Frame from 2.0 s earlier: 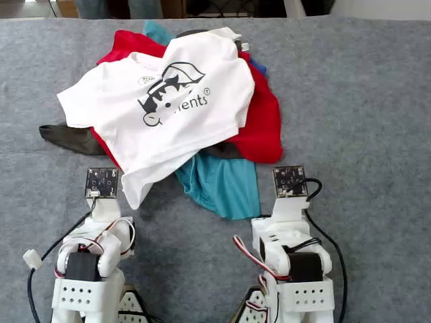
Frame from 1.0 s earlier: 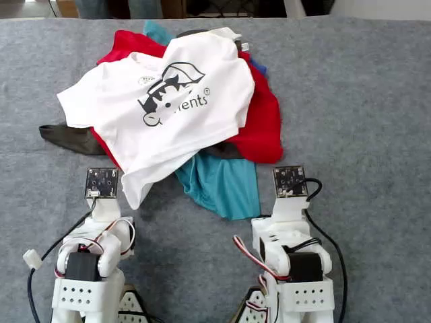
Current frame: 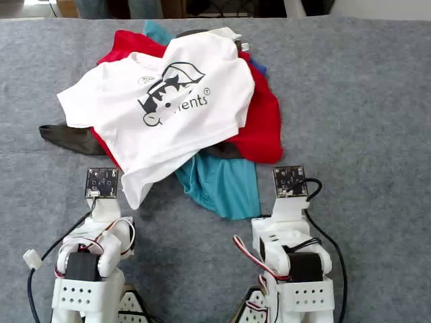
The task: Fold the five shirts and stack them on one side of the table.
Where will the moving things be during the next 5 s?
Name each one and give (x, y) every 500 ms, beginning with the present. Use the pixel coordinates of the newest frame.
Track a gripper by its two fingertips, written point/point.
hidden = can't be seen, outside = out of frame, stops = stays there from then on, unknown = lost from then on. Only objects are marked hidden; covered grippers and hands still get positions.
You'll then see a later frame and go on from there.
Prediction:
left gripper: (114, 225)/(119, 225) (114, 225)/(119, 225) (114, 225)/(119, 225) (99, 202)/(104, 202) (97, 168)/(115, 168) (108, 138)/(144, 137) (130, 136)/(154, 137) (130, 141)/(135, 142) (130, 147)/(140, 151) (138, 149)/(160, 158) (130, 126)/(153, 127)

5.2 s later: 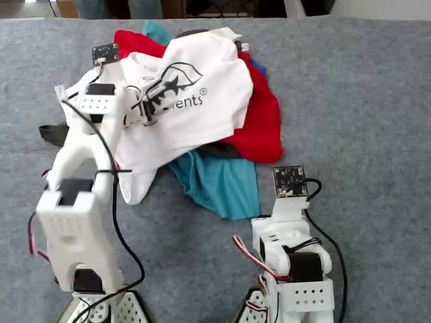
white printed shirt: (162, 102) (166, 115) (170, 128) (174, 143) (178, 158) (182, 174) (183, 180) (183, 180) (182, 184) (221, 168) (282, 169)
left gripper: (128, 118)/(151, 116) (133, 115)/(149, 114) (138, 112)/(146, 112) (126, 125)/(139, 121) (101, 147)/(128, 138) (77, 169)/(116, 154) (51, 189)/(96, 169) (40, 204)/(84, 183) (40, 209)/(83, 188) (40, 193)/(82, 170) (79, 149)/(123, 131)
right gripper: (281, 221)/(277, 221) (281, 221)/(277, 221) (281, 221)/(277, 221) (282, 211)/(274, 211) (282, 194)/(269, 195) (283, 178)/(265, 178) (241, 170)/(216, 178) (197, 175)/(172, 186) (184, 177)/(172, 182) (245, 153)/(240, 154) (320, 152)/(315, 151)

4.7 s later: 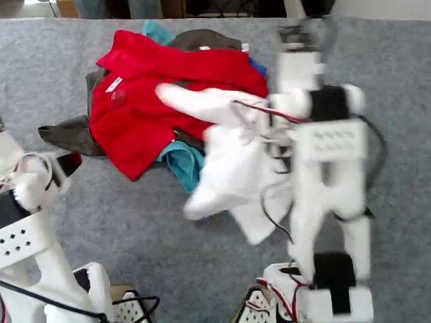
white printed shirt: (246, 156) (306, 178) (306, 180) stops
red shirt: (183, 102) (183, 102) (184, 101) (184, 100) (159, 106) (90, 120) (27, 125) (46, 104) (56, 99) (44, 113) (26, 134)
teal shirt: (201, 141) (201, 141) (201, 141) (201, 141) (161, 145) (78, 144) (13, 143) (39, 143) (53, 143) hidden hidden
dark grey shirt: (158, 102) (158, 102) (158, 102) (158, 102) (148, 101) (102, 107) (45, 119) hidden hidden hidden hidden
royal blue shirt: (215, 87) (215, 87) (215, 87) (215, 87) (194, 98) (125, 121) (49, 144) hidden hidden hidden hidden
left gripper: (39, 182)/(82, 157) (106, 127)/(150, 114) (139, 129)/(176, 123) (150, 125)/(166, 123) (113, 113)/(122, 111) (73, 102)/(82, 100) outside (35, 105)/(42, 100) (29, 114)/(36, 109) outside outside
right gripper: (286, 138)/(281, 138) (342, 161)/(337, 159) (321, 187)/(316, 184) stops

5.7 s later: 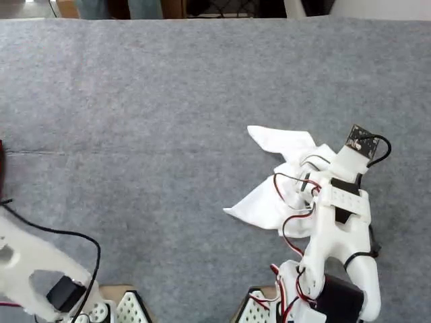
white printed shirt: (305, 182) (300, 180) (295, 178) (266, 170) (222, 157) (221, 156) (249, 163) (276, 170) (288, 173) stops
red shirt: (1, 165) (9, 140) (17, 114) (23, 104) (27, 104) stops
left gripper: outside outside outside outside outside outside outside (46, 178)/(90, 166) (63, 181)/(107, 172) (92, 186)/(134, 182) (92, 184)/(133, 179)
right gripper: (321, 187)/(316, 184) (308, 183)/(303, 181) (296, 179)/(291, 177) (275, 166)/(270, 165) (248, 147)/(243, 147) (260, 146)/(254, 149) (298, 156)/(290, 165) (336, 166)/(326, 181) (300, 140)/(286, 162) (254, 121)/(240, 143) (240, 125)/(230, 150)

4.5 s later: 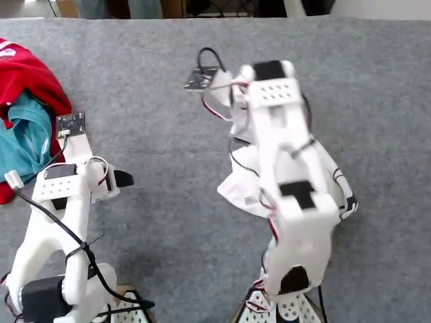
white printed shirt: (288, 173) (288, 173) (288, 173) (287, 173) (287, 171) (290, 161) (307, 124) (315, 130) (322, 146) stops
left gripper: (92, 186)/(134, 182) (92, 184)/(133, 179) (92, 184)/(133, 179) (92, 184)/(133, 179) (92, 184)/(133, 179) (94, 183)/(136, 178) (104, 180)/(147, 175) (155, 159)/(193, 151) (217, 133)/(247, 122) (233, 140)/(261, 128) (240, 141)/(253, 134)
right gripper: (254, 121)/(240, 143) (240, 125)/(230, 150) (248, 132)/(237, 160) (249, 135)/(238, 162) (249, 133)/(239, 153) (264, 117)/(260, 121) (326, 62)/(321, 62) (353, 82)/(348, 81) (372, 122)/(368, 120) stops

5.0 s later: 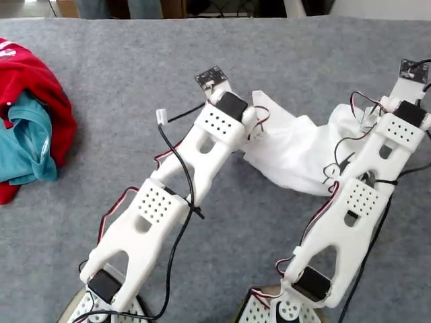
white printed shirt: (322, 146) (322, 146) (322, 146) (322, 146) (322, 146) (321, 146) (318, 147) (289, 119) (273, 109) (261, 158) (241, 180)
left gripper: (240, 141)/(253, 134) (240, 141)/(251, 135) (240, 140)/(248, 136) (240, 140)/(246, 137) (242, 142)/(247, 140) (242, 142)/(246, 140) (232, 134)/(236, 132) (187, 79)/(192, 77) (91, 67)/(98, 64) (72, 90)/(80, 88) (101, 111)/(108, 110)
right gripper: (371, 123)/(366, 120) (371, 123)/(366, 120) (371, 123)/(366, 120) (371, 123)/(366, 120) (371, 123)/(366, 120) (371, 123)/(366, 120) (371, 123)/(366, 120) (387, 74)/(381, 71) (417, 45)/(412, 47) (420, 30)/(411, 31) (343, 54)/(335, 53)

